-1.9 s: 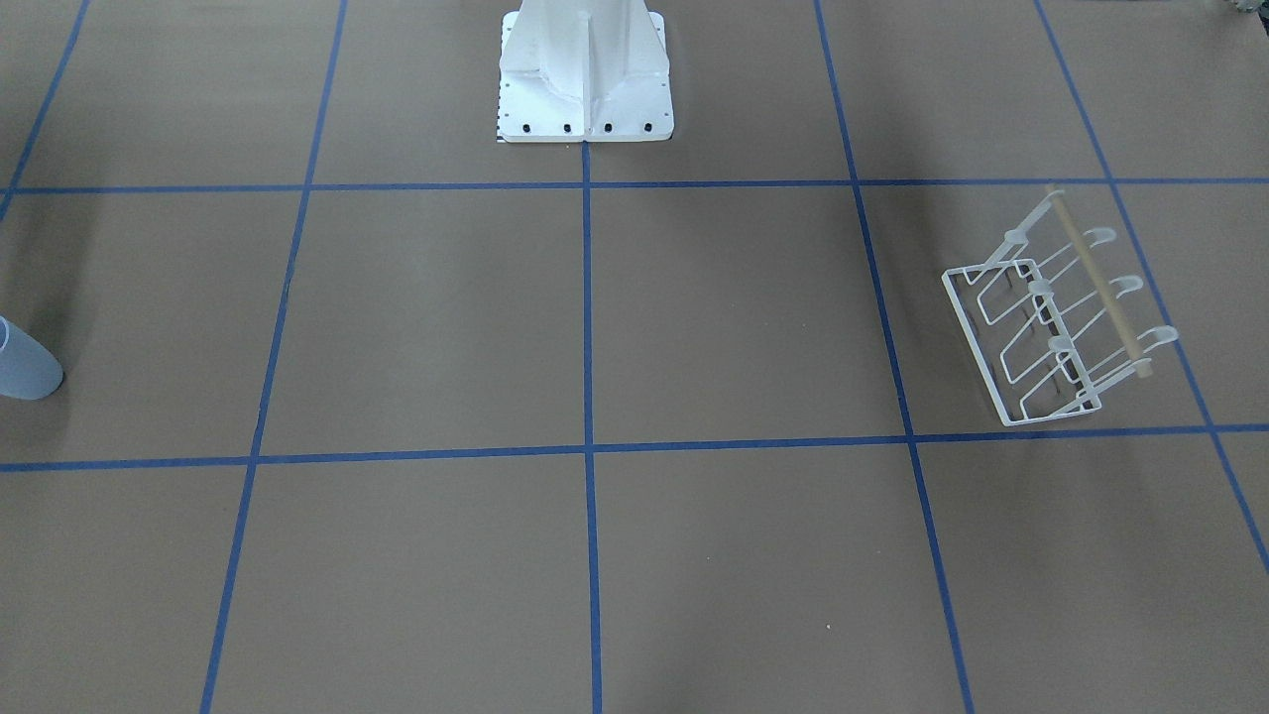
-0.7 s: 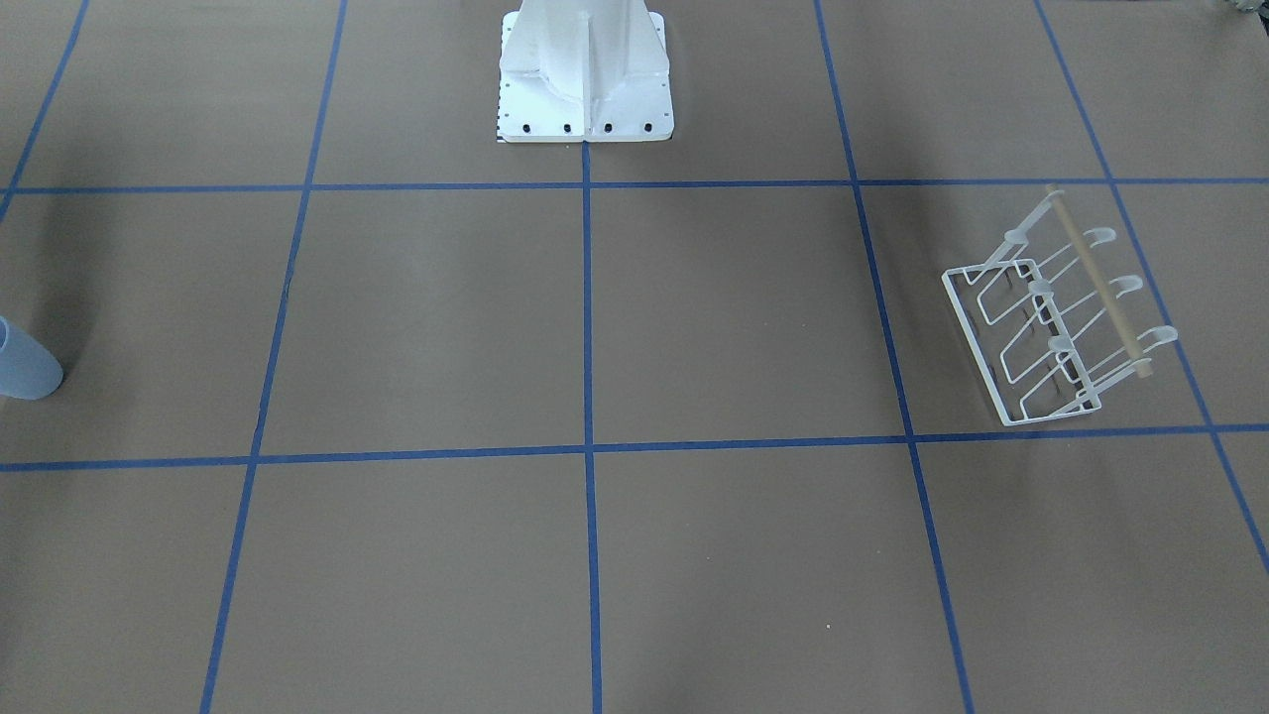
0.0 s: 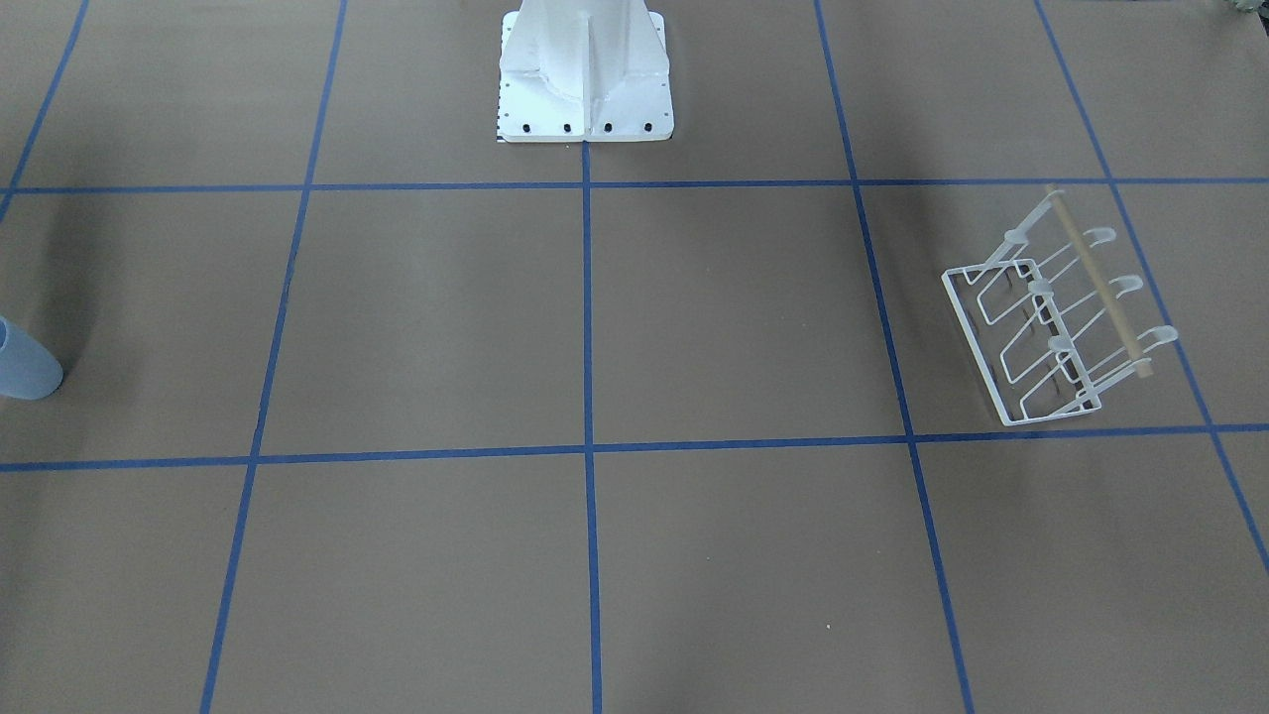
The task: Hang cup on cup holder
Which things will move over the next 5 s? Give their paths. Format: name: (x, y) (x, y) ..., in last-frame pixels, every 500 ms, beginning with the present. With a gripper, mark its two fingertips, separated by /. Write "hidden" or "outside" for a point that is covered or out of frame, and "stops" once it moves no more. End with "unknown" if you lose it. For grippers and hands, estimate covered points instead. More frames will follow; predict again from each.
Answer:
light blue cup: (18, 361) (18, 361) (18, 361) (19, 361) (26, 359) (32, 357) (69, 319) (118, 265) (157, 195) (209, 121) (285, 51)
robot's left gripper: outside outside outside outside outside outside outside outside/(1208, 228) (1146, 256)/(1100, 200) (926, 226)/(902, 157) (810, 139)/(800, 61)
robot's right gripper: outside outside outside outside outside outside (2, 341)/outside (58, 271)/(55, 274) (92, 203)/(89, 206) (128, 131)/(125, 135) (251, 70)/(250, 75)

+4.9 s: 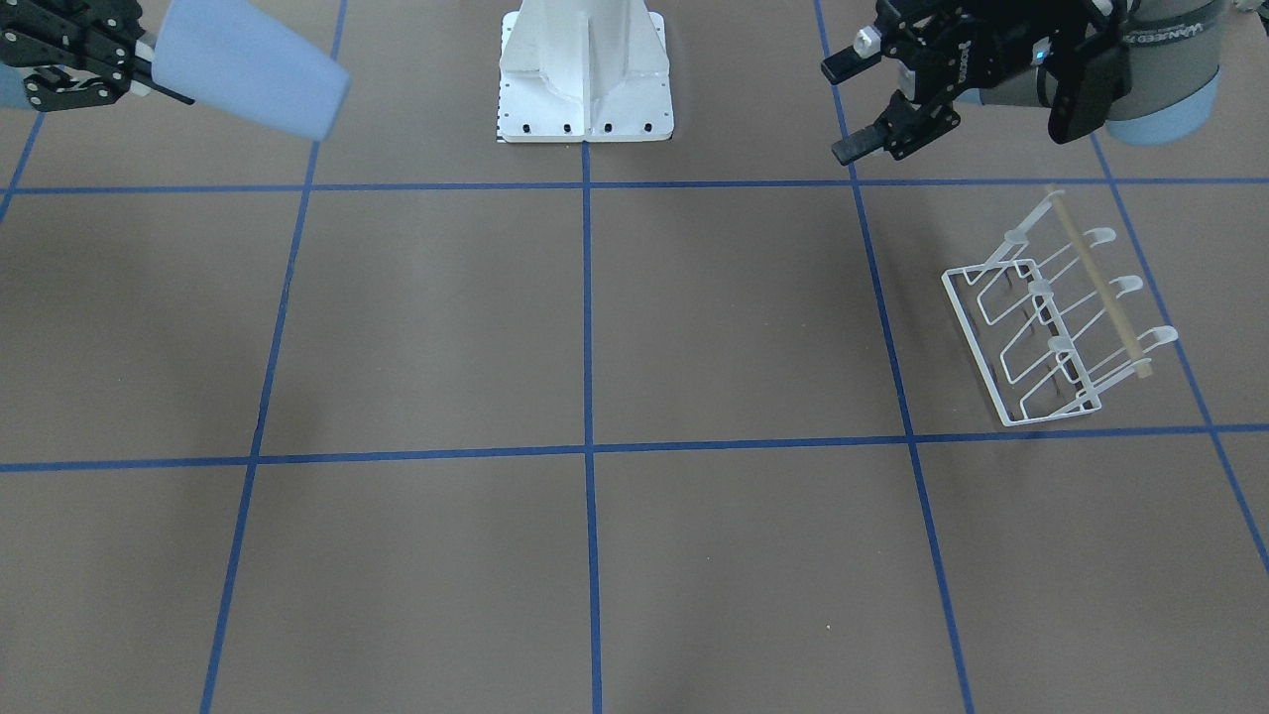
light blue cup: (248, 65) (396, 7) hidden hidden hidden hidden hidden hidden hidden hidden (623, 0)
robot's left gripper: (829, 158)/(817, 82) (749, 85)/(742, 2) (693, 41)/outside (665, 18)/outside outside outside outside outside outside outside outside
robot's right gripper: (209, 85)/(208, 90) (366, 23)/(367, 29) outside outside outside outside/(552, 0) (572, 0)/(573, 5) outside/(576, 1) outside/(574, 14) (502, 8)/(505, 109) (400, 149)/(377, 231)

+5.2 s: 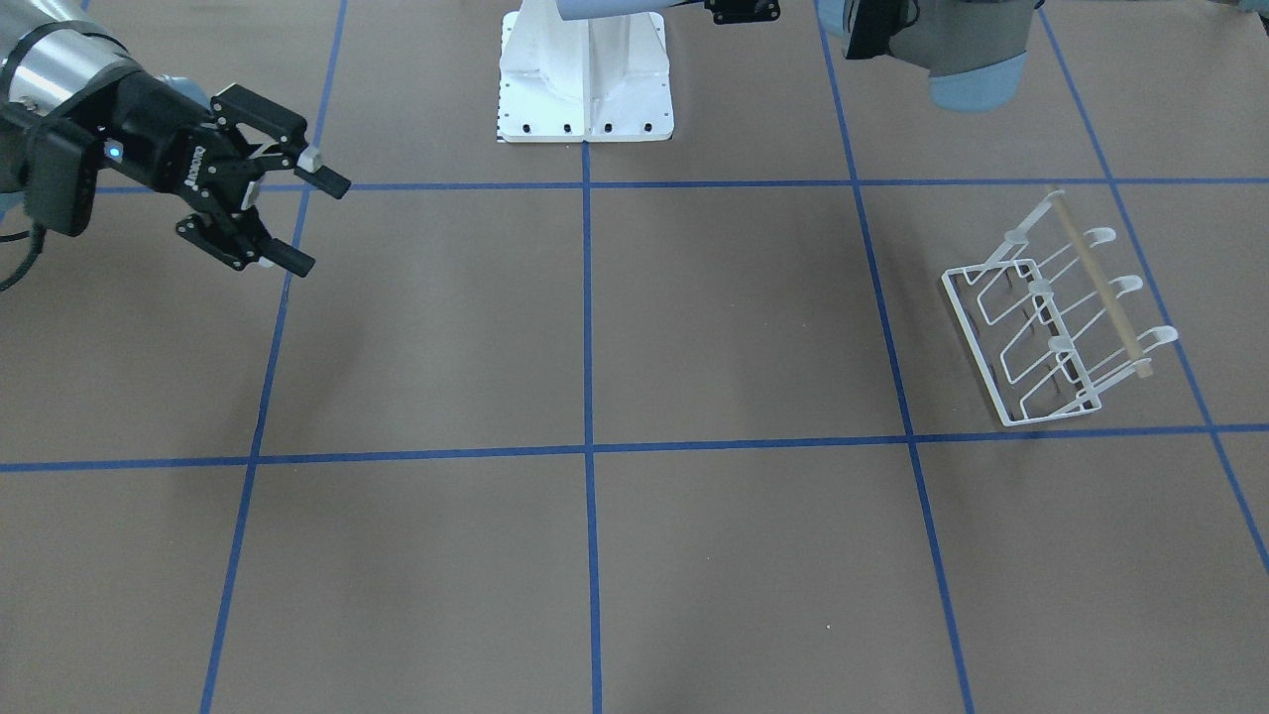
light blue cup: (623, 0) (669, 69) (764, 123) (866, 174) (968, 225) (1060, 285) (1098, 326) (1104, 347) (1091, 347) (1077, 349) (1063, 370)
robot's left gripper: outside (706, 86)/(690, 28) (778, 157)/(744, 112) (878, 168)/(823, 143) (1013, 210)/(949, 199) (1106, 272)/(1038, 268) (1159, 315)/(1088, 314) (1154, 331)/(1087, 331) (1139, 325)/(1074, 325) (1122, 334)/(1059, 334) (1105, 358)/(1044, 357)
robot's right gripper: (348, 195)/(316, 267) (163, 301)/(101, 345) (10, 348)/outside outside outside outside outside outside outside stops

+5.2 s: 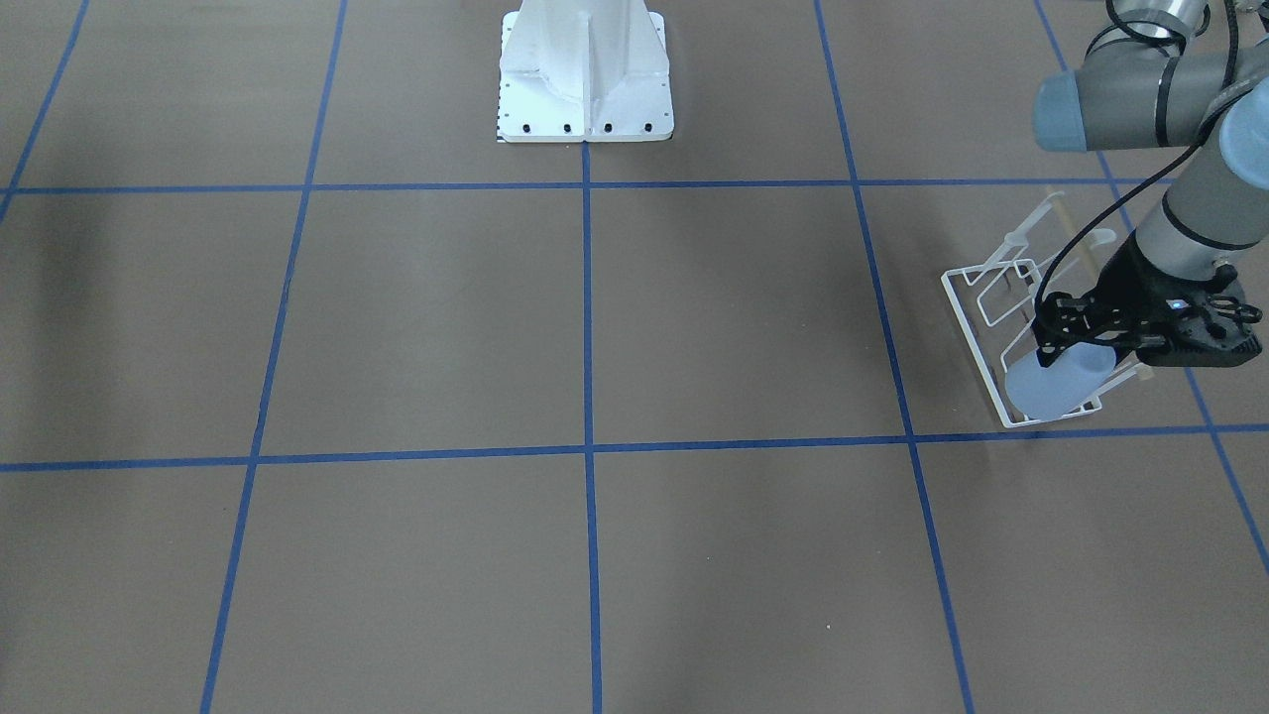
light blue cup: (1059, 377) (1040, 377) (1032, 375) stops
robot's left gripper: (1105, 366)/(1045, 364) (1091, 370)/(1031, 368) (1102, 367)/(1020, 361) (1211, 359)/(1116, 350) outside outside outside stops

